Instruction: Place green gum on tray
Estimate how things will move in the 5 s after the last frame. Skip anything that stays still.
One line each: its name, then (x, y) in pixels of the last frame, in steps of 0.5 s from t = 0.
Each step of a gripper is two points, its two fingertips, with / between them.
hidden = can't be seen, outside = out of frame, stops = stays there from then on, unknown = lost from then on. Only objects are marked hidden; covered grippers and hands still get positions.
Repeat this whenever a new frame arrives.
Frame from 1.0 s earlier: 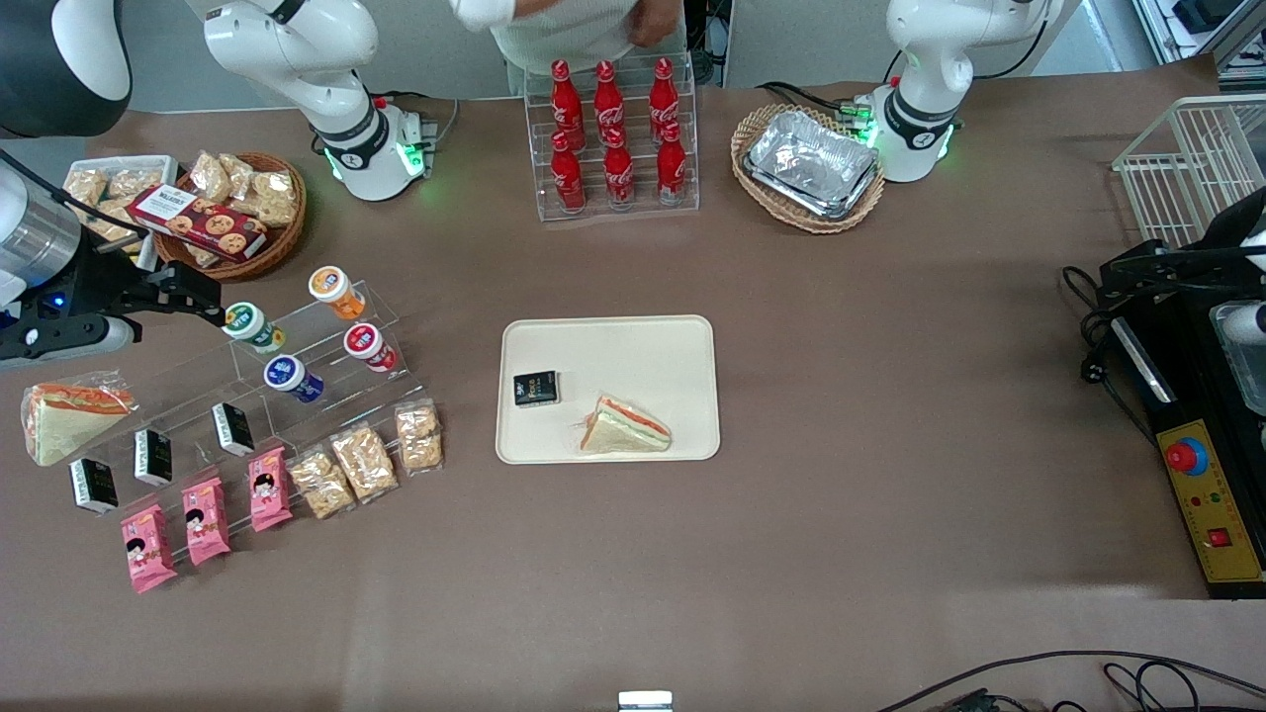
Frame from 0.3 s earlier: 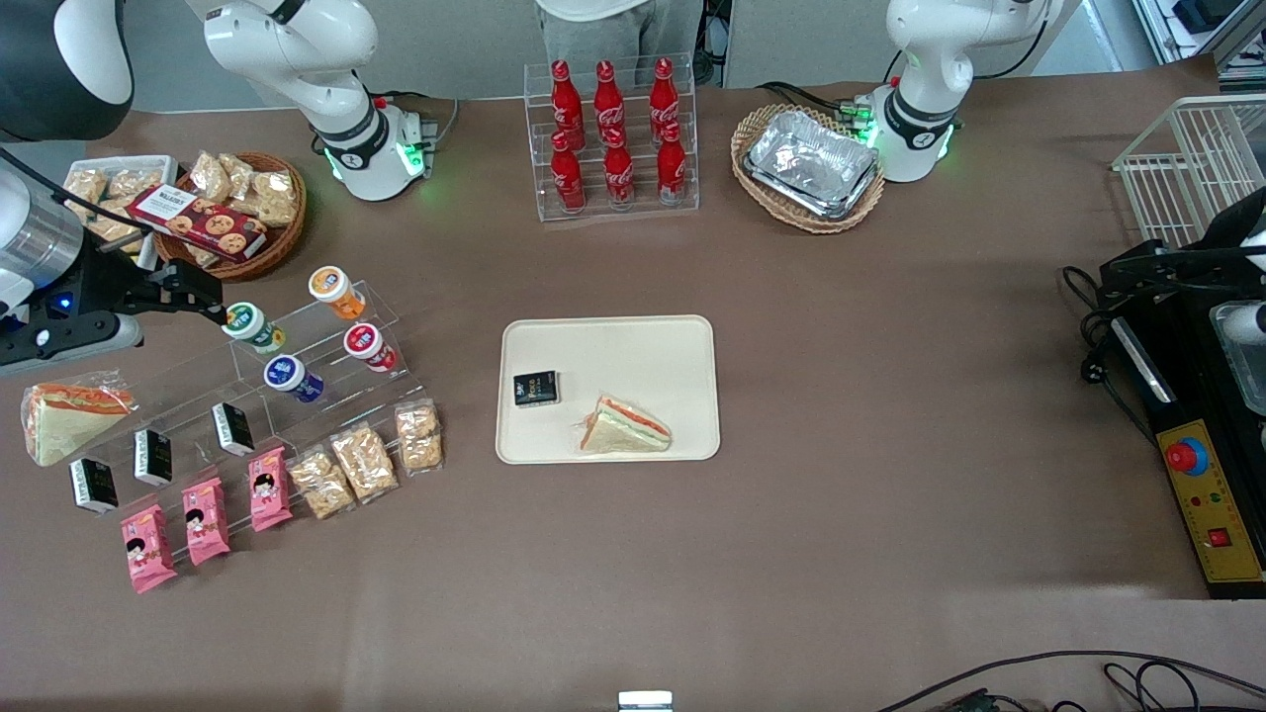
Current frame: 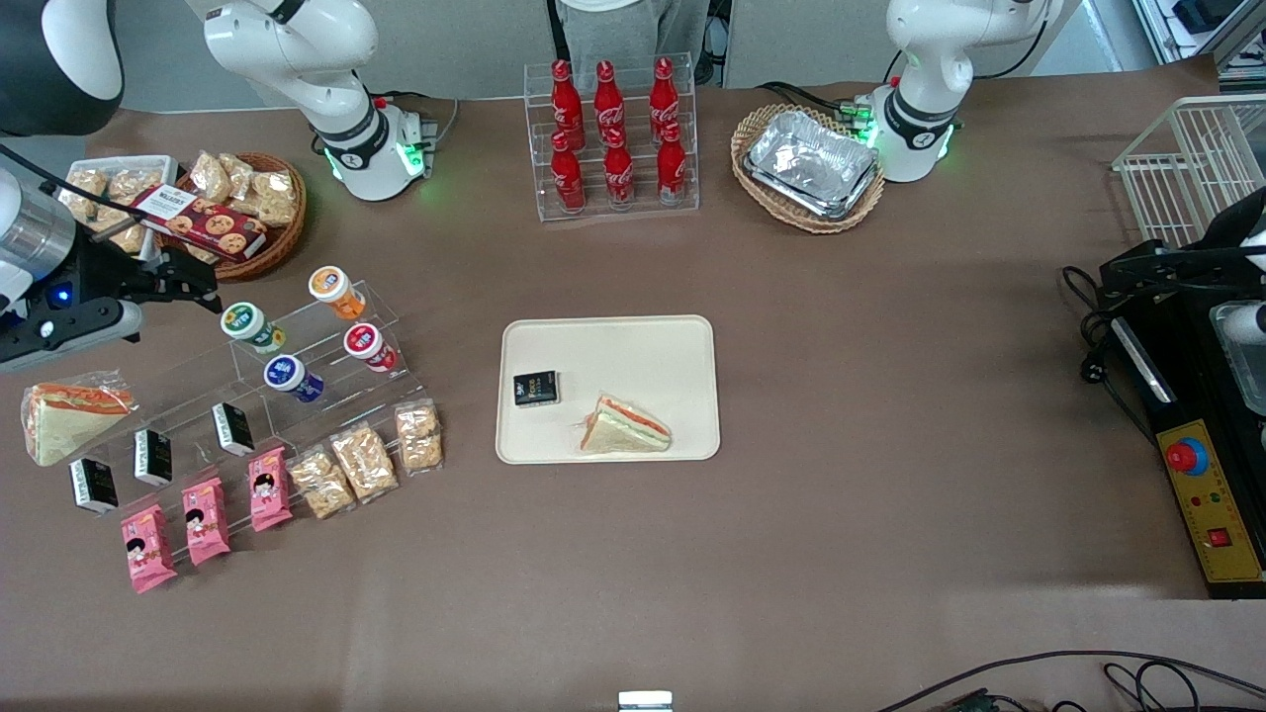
green gum bottle: (251, 326) (251, 326) (251, 326) (251, 326) (251, 326) (251, 326) (251, 326) (251, 326) (238, 334) (214, 315) (261, 291)
gripper: (131, 327)/(208, 301) (108, 280)/(183, 254) (122, 258)/(191, 233) (171, 292)/(233, 270) (200, 312)/(258, 292) (210, 326)/(266, 308) (225, 334)/(264, 322) (229, 334)/(262, 323) (220, 338)/(253, 328) (185, 320)/(223, 308) (221, 288)/(262, 280)

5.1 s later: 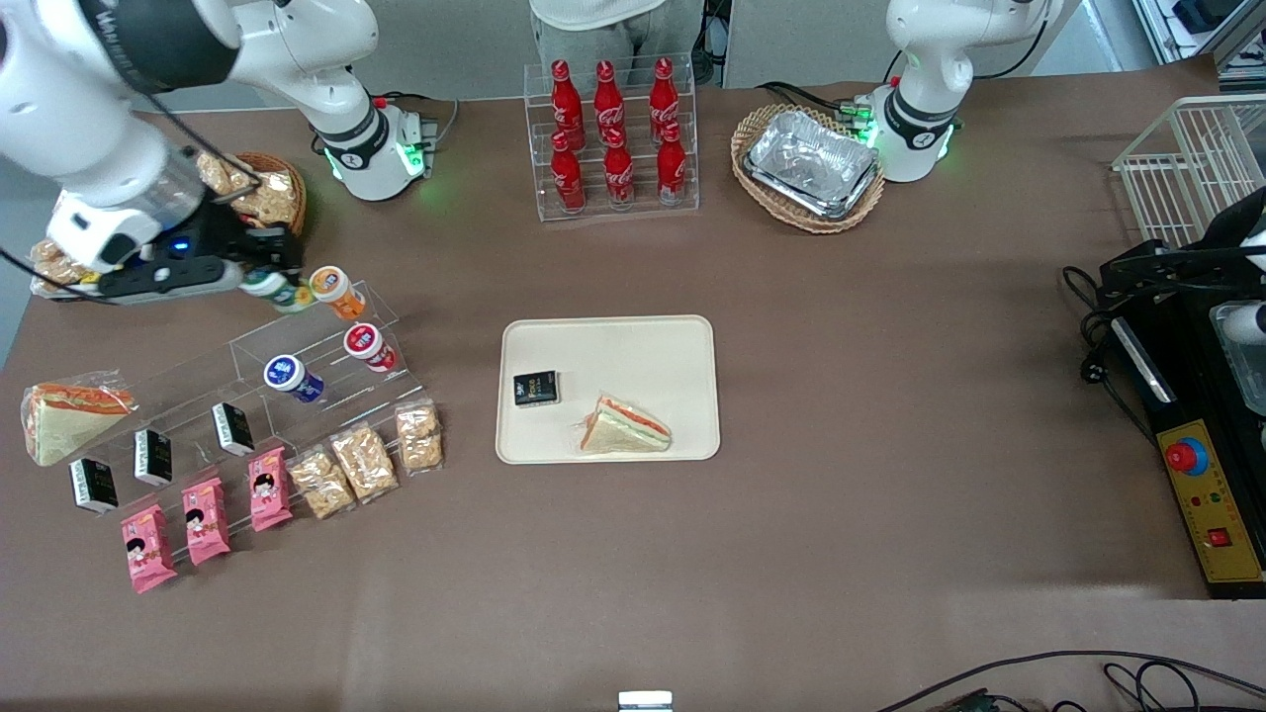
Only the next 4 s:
green gum bottle: (275, 287) (396, 293) (478, 326) (520, 333) (540, 332) stops
gripper: (246, 284)/(286, 278) (370, 273)/(407, 277) (468, 319)/(498, 329) (510, 339)/(537, 349) (528, 328)/(554, 338) (517, 327)/(559, 343) (514, 331)/(558, 347) (495, 302)/(545, 318) (451, 246)/(518, 254)

